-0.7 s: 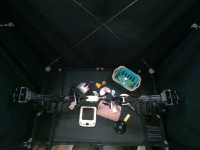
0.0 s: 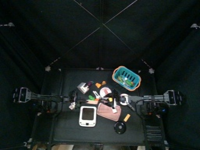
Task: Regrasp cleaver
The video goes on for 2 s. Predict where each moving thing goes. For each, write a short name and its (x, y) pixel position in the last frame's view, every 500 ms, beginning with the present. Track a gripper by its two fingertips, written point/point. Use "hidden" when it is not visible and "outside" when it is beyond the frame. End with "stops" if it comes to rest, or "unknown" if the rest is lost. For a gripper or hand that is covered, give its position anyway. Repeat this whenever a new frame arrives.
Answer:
robot's right gripper: (103, 104)/(104, 97) (103, 106)/(104, 100) (101, 106)/(102, 100) (101, 105)/(101, 102) (101, 104)/(101, 102)

